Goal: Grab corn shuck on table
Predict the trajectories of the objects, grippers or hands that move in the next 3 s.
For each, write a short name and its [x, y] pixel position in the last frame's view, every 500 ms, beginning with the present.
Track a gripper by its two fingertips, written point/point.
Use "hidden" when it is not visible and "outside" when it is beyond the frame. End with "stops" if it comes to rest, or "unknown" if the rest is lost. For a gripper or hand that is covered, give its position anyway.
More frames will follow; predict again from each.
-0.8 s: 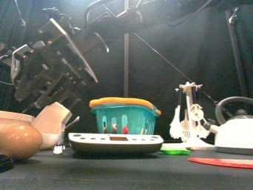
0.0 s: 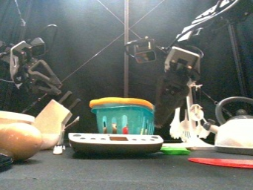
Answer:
robot's right gripper: [152, 115]/[153, 118] [177, 134]/[176, 133] [177, 150]/[176, 146] [175, 149]/[175, 147] [180, 143]/[180, 142] [173, 136]/[173, 135] [163, 149]/[164, 145]

